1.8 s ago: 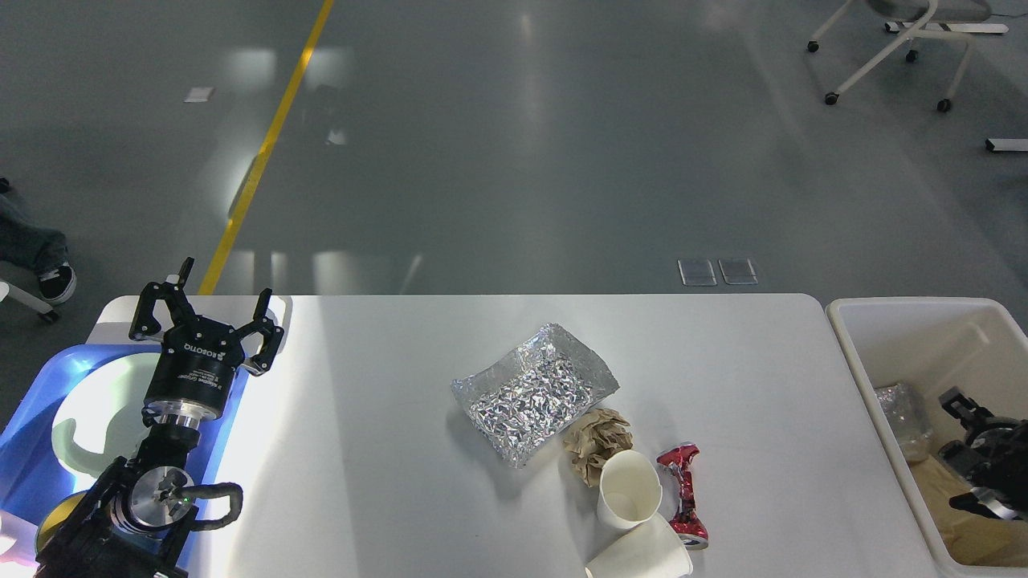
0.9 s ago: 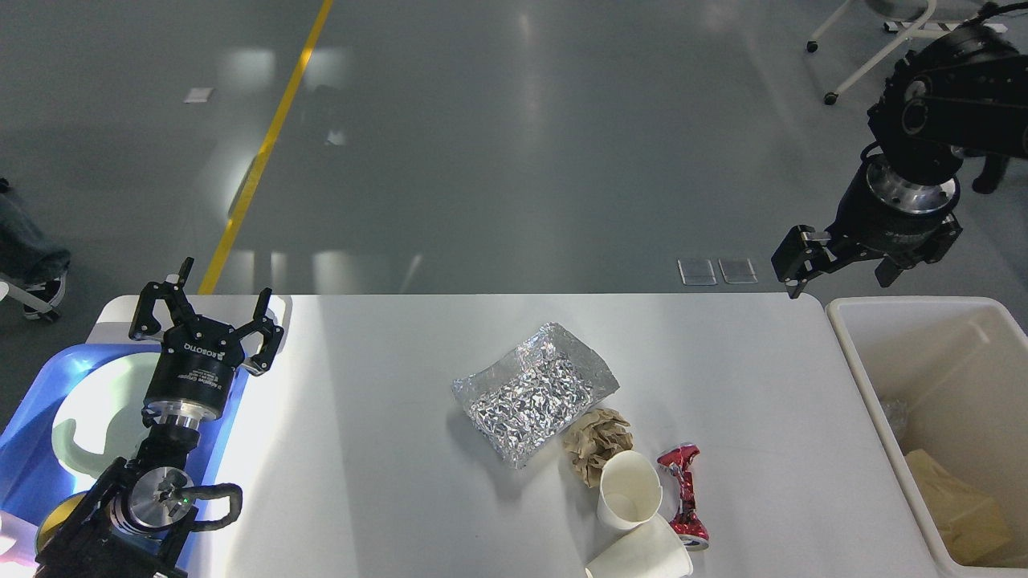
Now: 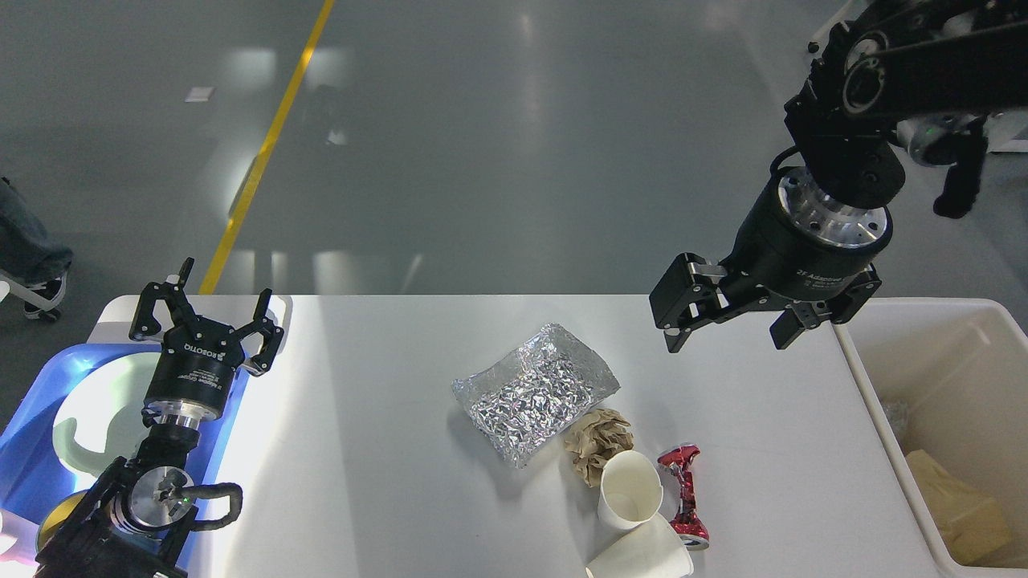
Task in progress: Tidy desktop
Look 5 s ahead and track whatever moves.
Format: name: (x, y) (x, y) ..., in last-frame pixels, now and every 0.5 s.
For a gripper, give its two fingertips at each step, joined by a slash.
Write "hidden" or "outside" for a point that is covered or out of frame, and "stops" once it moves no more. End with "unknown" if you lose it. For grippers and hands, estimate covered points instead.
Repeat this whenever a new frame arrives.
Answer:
silver foil bag: (535, 393) (535, 393) (535, 393) (535, 393) (535, 393) (535, 393) (535, 393) (535, 393) (533, 394) (511, 381) (505, 340)
robot's right gripper: (671, 338)/(767, 335) (654, 330)/(747, 329) (541, 334)/(614, 377) (476, 379)/(521, 439) (500, 398)/(542, 452) (519, 407)/(555, 461) (516, 434)/(538, 467) (516, 435)/(534, 463) (527, 460)/(527, 460) (521, 457)/(521, 457) (467, 397)/(467, 397)

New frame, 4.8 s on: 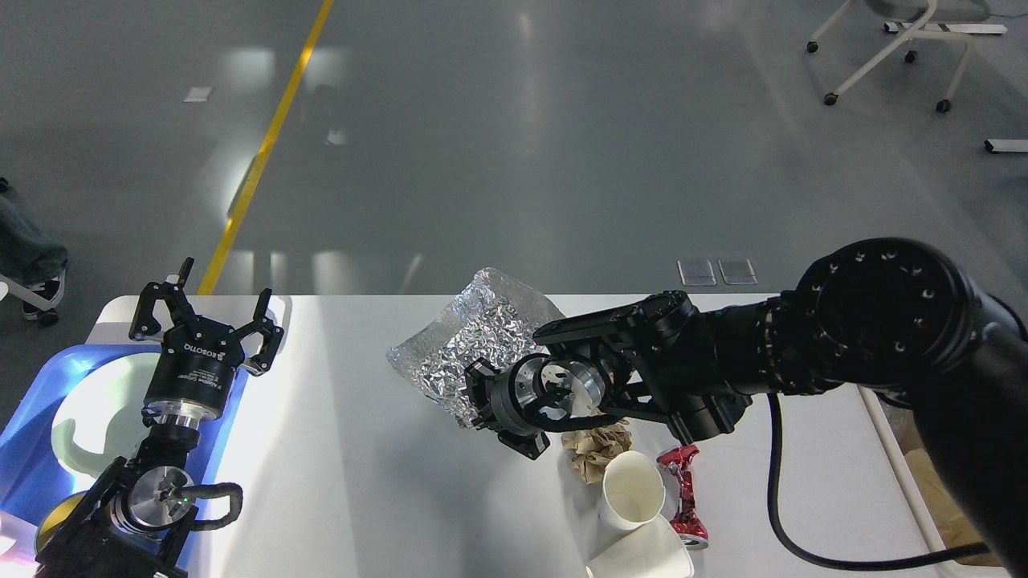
silver foil bag: (477, 348) (564, 321) (650, 293) (755, 279) (902, 287) (1007, 353) (994, 418) (959, 456) (939, 475) stops
robot's right gripper: (481, 424)/(481, 424) (491, 319)/(491, 319) (693, 328)/(693, 328) (824, 339)/(824, 339) (993, 355)/(993, 355) outside outside (969, 485)/outside (983, 448)/outside (912, 303)/(992, 320) (818, 226)/(910, 219)

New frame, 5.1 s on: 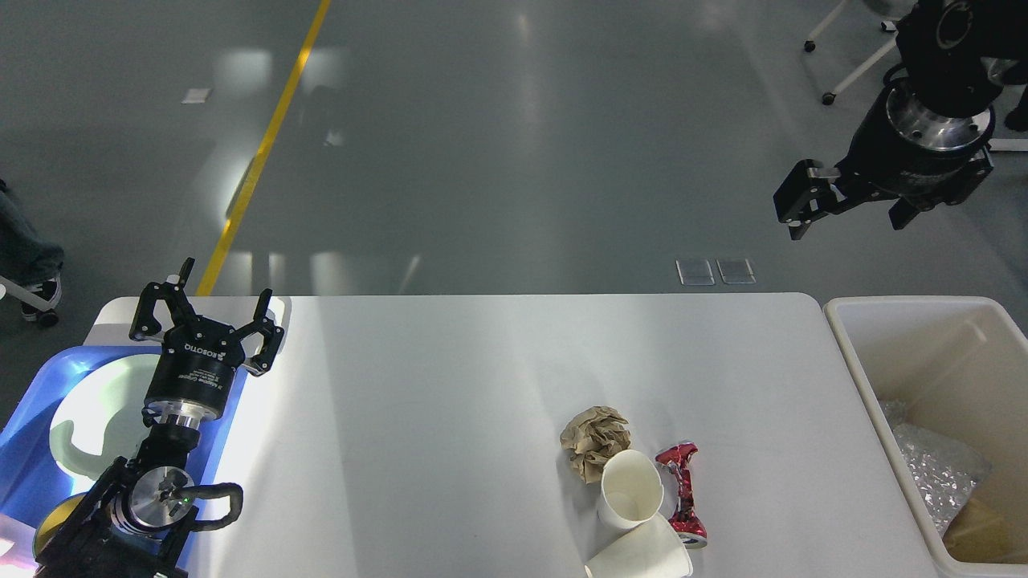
crumpled brown paper ball: (598, 443) (598, 443) (598, 443) (598, 443) (598, 443) (598, 443) (597, 446) (595, 445) (591, 437) (641, 395) (732, 377)
robot's right gripper: (788, 231)/(881, 219) (704, 314)/(803, 295) (712, 315)/(811, 313) (663, 340)/(750, 347) (555, 397)/(622, 422) (561, 408)/(621, 433) (570, 419)/(627, 442) (596, 435)/(596, 435) (585, 434)/(585, 434) (619, 388)/(619, 388) (715, 350)/(715, 350)

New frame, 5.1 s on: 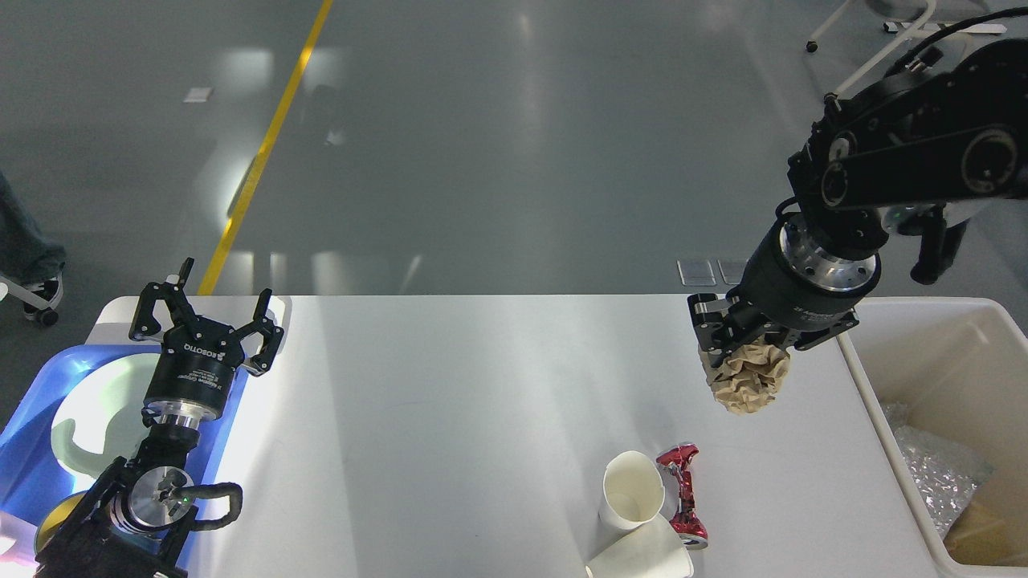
crumpled brown paper ball: (747, 374) (799, 368) (916, 339) (988, 379) (986, 427) (970, 461) (981, 453) hidden hidden hidden hidden
robot's right gripper: (730, 357)/(730, 357) (774, 353)/(774, 353) (898, 324)/(898, 324) (996, 358)/(996, 358) (989, 419)/(989, 419) (938, 447)/(990, 486) (948, 433)/(1011, 478) (939, 417)/(1002, 461) (877, 336)/(953, 354) (815, 331)/(906, 333) (753, 366)/(855, 360)

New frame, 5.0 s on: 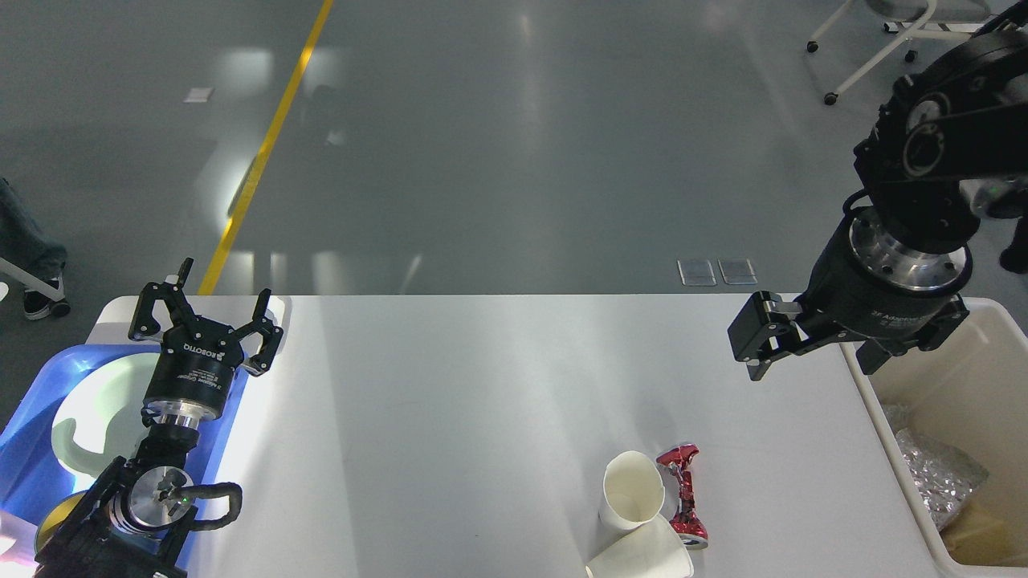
white paper cup: (630, 495) (630, 495) (630, 495) (630, 495) (630, 495) (630, 493) (642, 463) (678, 413) (737, 359) (900, 324) (978, 394)
robot's right gripper: (753, 367)/(854, 360) (728, 398)/(820, 396) (668, 467)/(747, 470) (642, 474)/(713, 488) (645, 496)/(660, 500) (647, 503)/(647, 503) (637, 487)/(637, 487) (706, 409)/(706, 409) (759, 365)/(759, 365) (923, 337)/(923, 337) (1004, 407)/(1004, 407)

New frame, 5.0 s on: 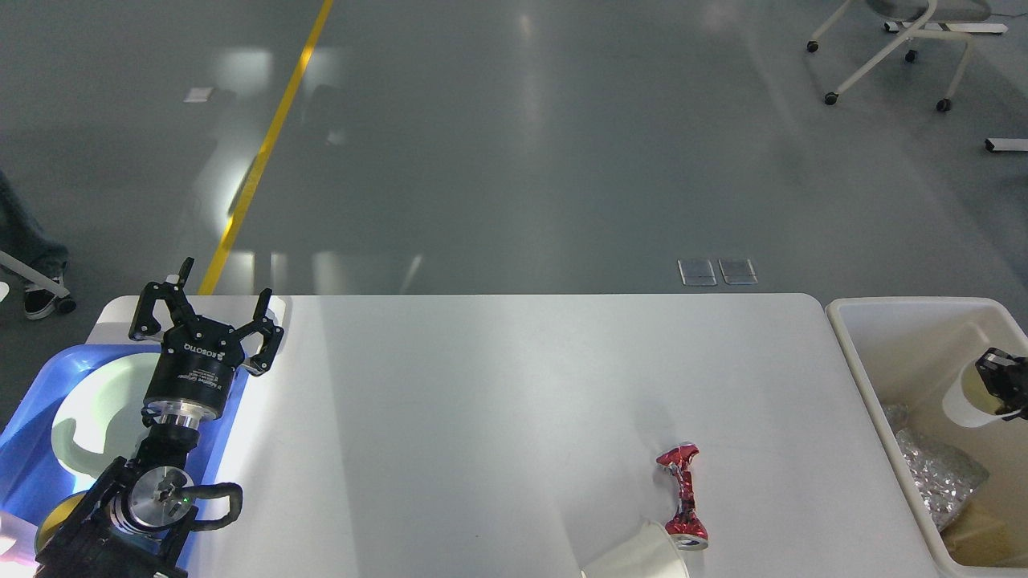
white paper cup: (978, 393) (969, 449) (949, 475) (938, 486) (930, 496) stops
robot's right gripper: (1004, 406)/(1004, 406) (993, 463)/(993, 463) (948, 474)/(979, 502) (948, 450)/(1007, 502) (913, 373)/(984, 407) (827, 304)/(913, 306) (742, 340)/(841, 331) (713, 350)/(812, 350) (670, 333)/(750, 395) (644, 406)/(705, 479) (599, 481)/(641, 551)

